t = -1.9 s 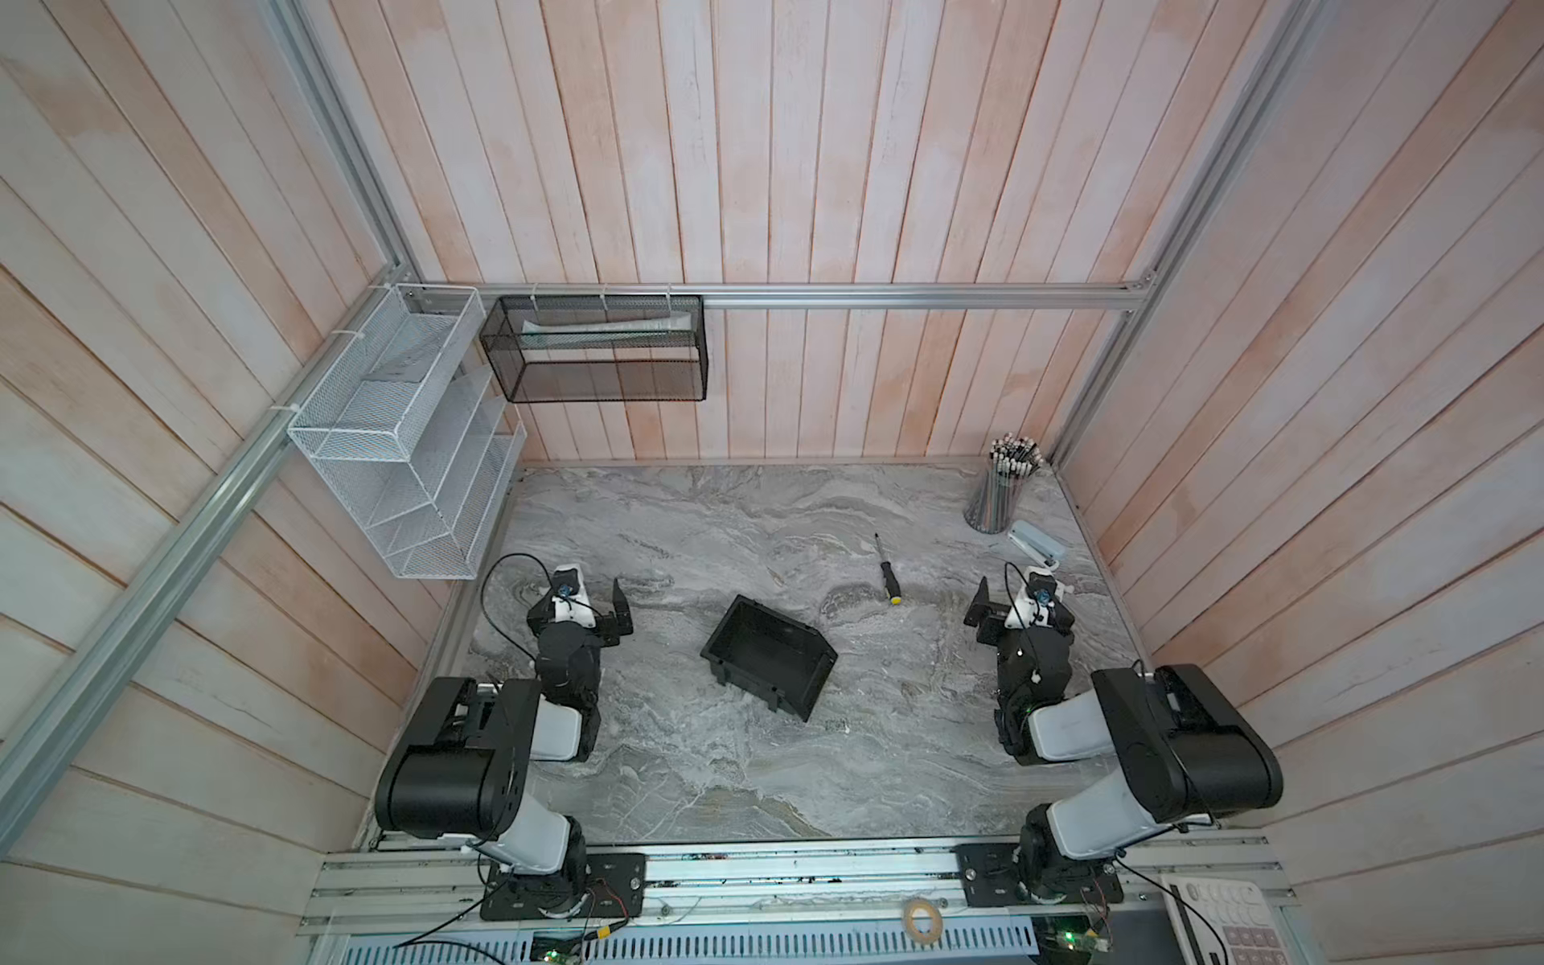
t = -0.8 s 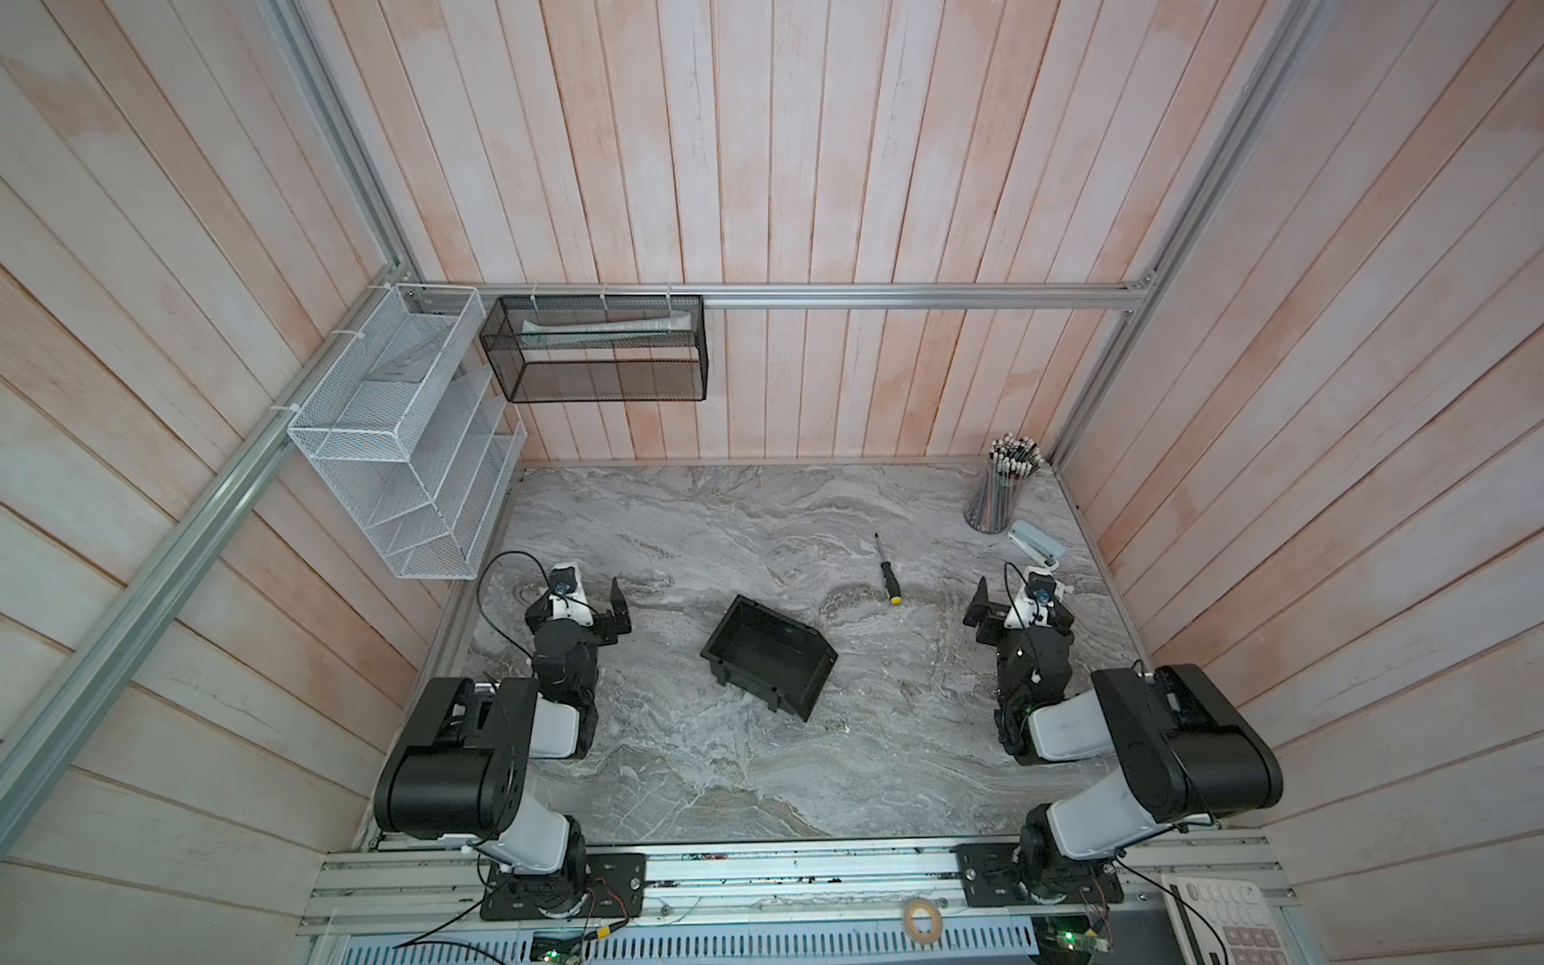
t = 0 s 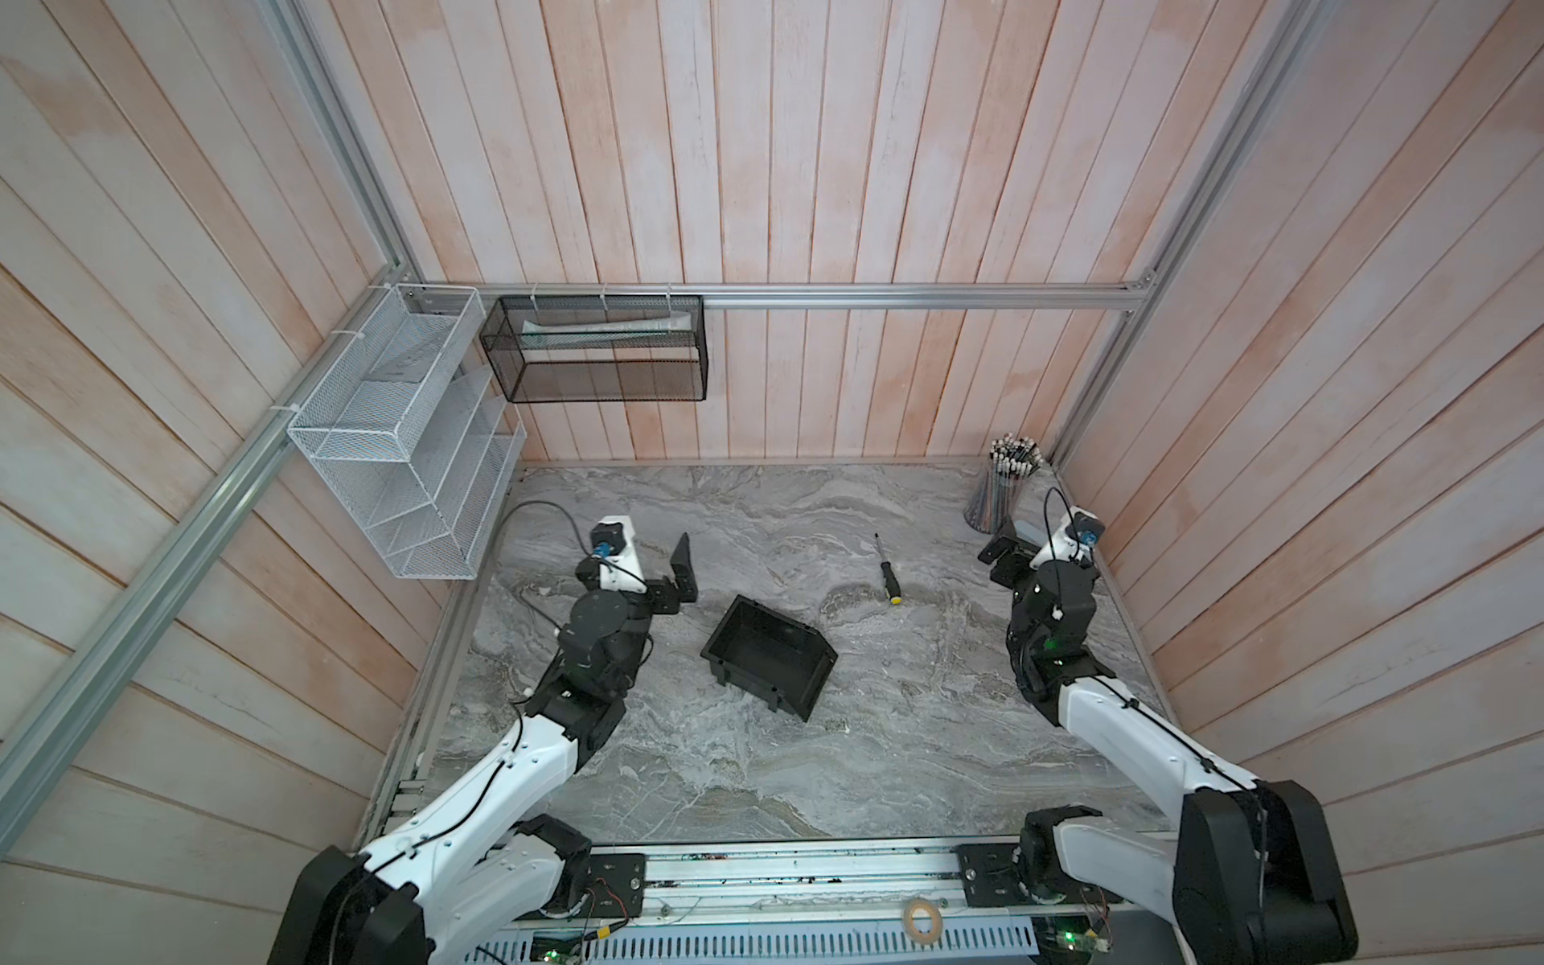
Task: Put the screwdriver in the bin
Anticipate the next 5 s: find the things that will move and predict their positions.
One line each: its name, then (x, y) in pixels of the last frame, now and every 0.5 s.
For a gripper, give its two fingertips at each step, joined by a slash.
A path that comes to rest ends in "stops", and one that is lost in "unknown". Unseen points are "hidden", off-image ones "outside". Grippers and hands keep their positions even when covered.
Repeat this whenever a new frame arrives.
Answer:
black and yellow screwdriver: (888, 572) (888, 572) (888, 572) (886, 572) (885, 574) (891, 593) (895, 602) (872, 599) (851, 598) (866, 591) (866, 586)
black plastic bin: (770, 656) (770, 656) (770, 656) (770, 656) (770, 656) (770, 656) (770, 656) (770, 656) (770, 656) (779, 647) (794, 624)
robot's left gripper: (621, 539)/(687, 538) (709, 572)/(773, 589) (727, 594)/(789, 611) (738, 607)/(797, 620) (738, 612)/(798, 622) (740, 616)/(799, 625) (741, 617)/(799, 626) (719, 628)/(779, 632) (702, 697)/(756, 682) (747, 681)/(798, 666) (755, 627)/(807, 614)
robot's right gripper: (1007, 518)/(1067, 545) (902, 540)/(944, 546) (875, 568)/(910, 570) (876, 576)/(900, 577) (881, 579)/(894, 579) (888, 602)/(902, 601) (894, 611)/(908, 610) (871, 611)/(885, 608) (845, 610)/(859, 605) (863, 598)/(877, 594) (870, 590)/(884, 587)

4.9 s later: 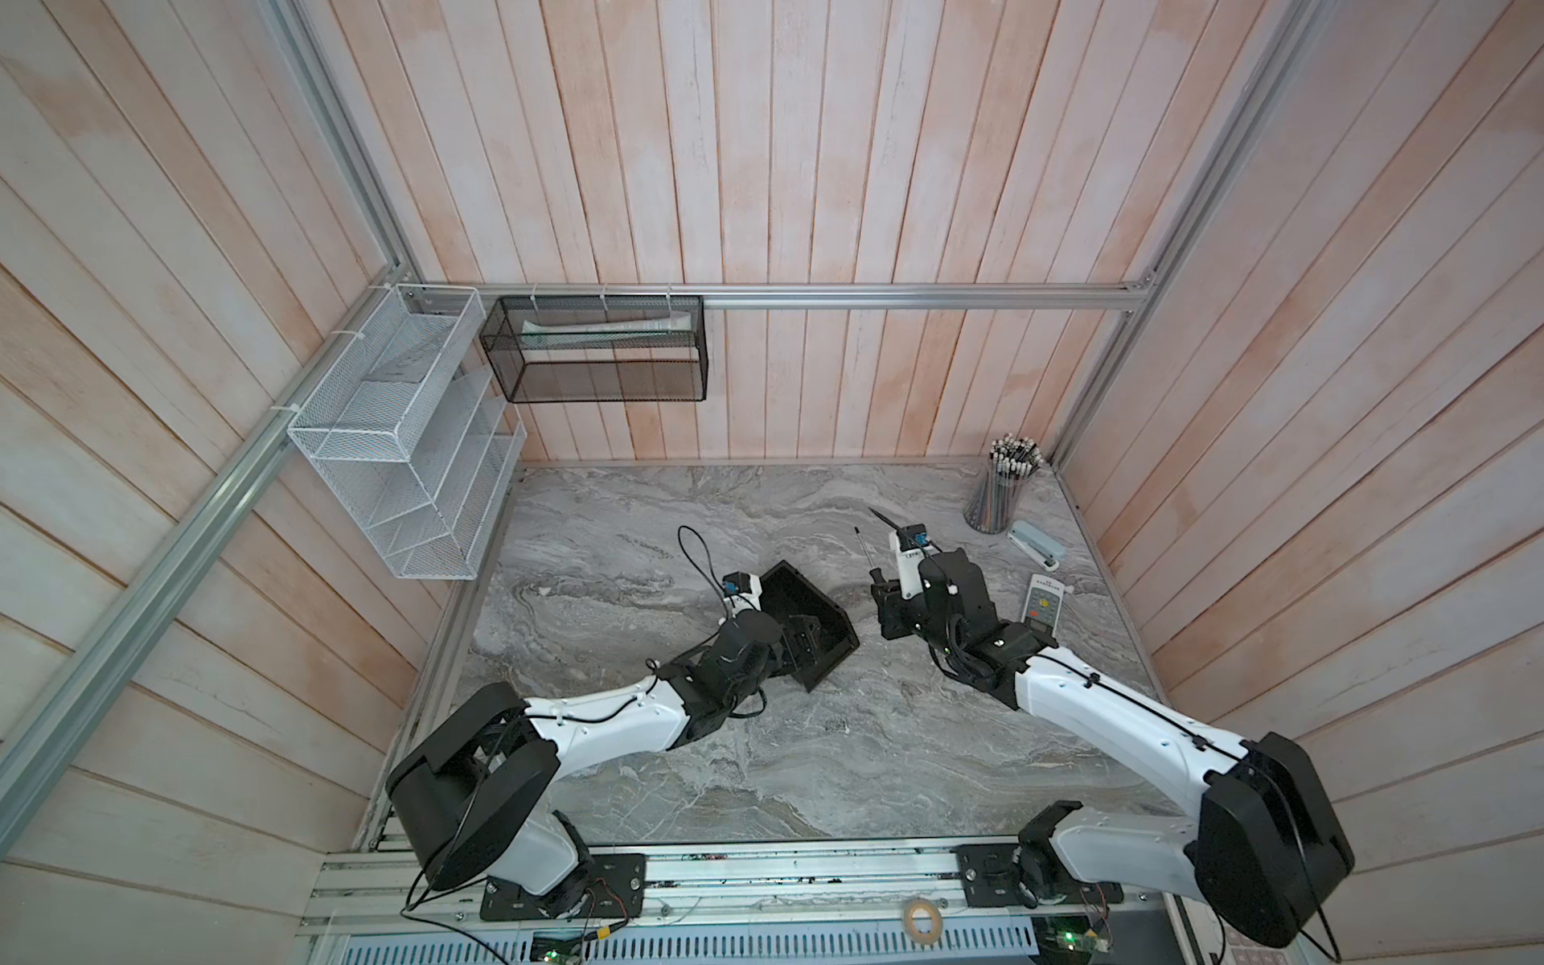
black and yellow screwdriver: (878, 581) (831, 598) (813, 614) (799, 630) stops
robot's left gripper: (765, 635)/(817, 622) (743, 617)/(796, 606) (723, 634)/(776, 623) (719, 641)/(772, 630) (719, 642)/(771, 630) (715, 643)/(767, 631) (696, 636)/(749, 623) (616, 592)/(672, 567) (528, 623)/(588, 588) (507, 631)/(567, 598) (516, 619)/(577, 589)
robot's right gripper: (873, 588)/(888, 585) (829, 609)/(842, 605) (802, 630)/(815, 627) (799, 628)/(812, 627) (792, 623)/(805, 625) (787, 627)/(800, 629) (776, 618)/(810, 621) (878, 533)/(933, 544) (1014, 594)/(1074, 626) (1000, 602)/(1063, 627) (1000, 609)/(1064, 631)

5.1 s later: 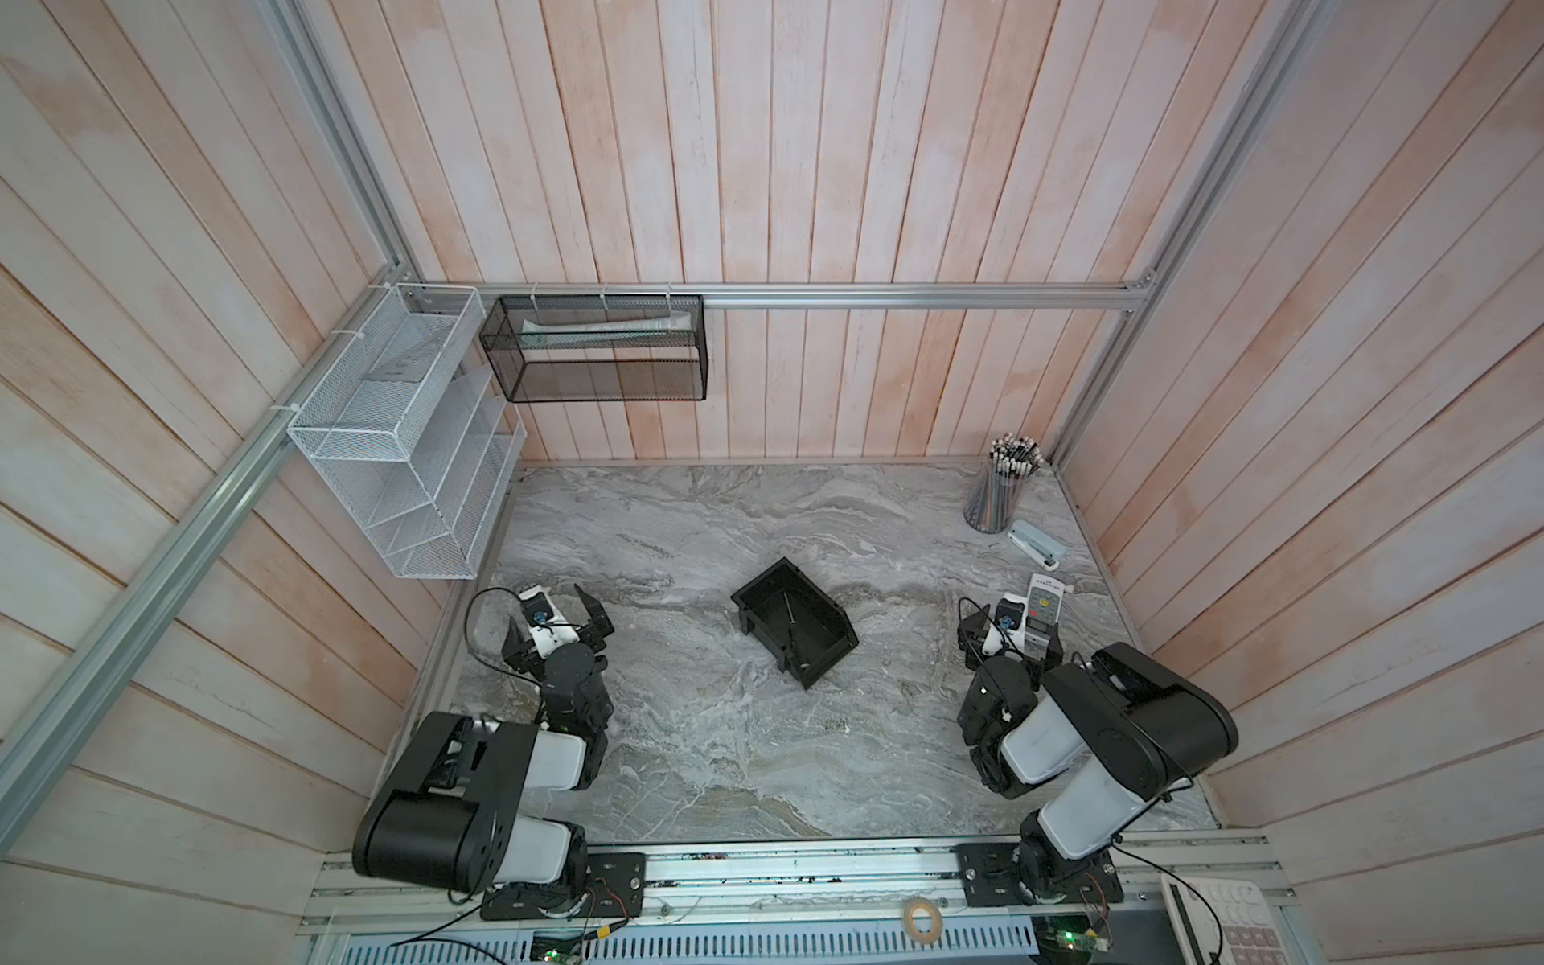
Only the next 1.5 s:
robot's left gripper: (516, 618)/(576, 588) (537, 586)/(598, 567) (545, 597)/(608, 583) (539, 580)/(600, 568)
robot's right gripper: (990, 607)/(1054, 626) (1004, 611)/(1069, 631) (1002, 589)/(1066, 608) (991, 576)/(1053, 591)

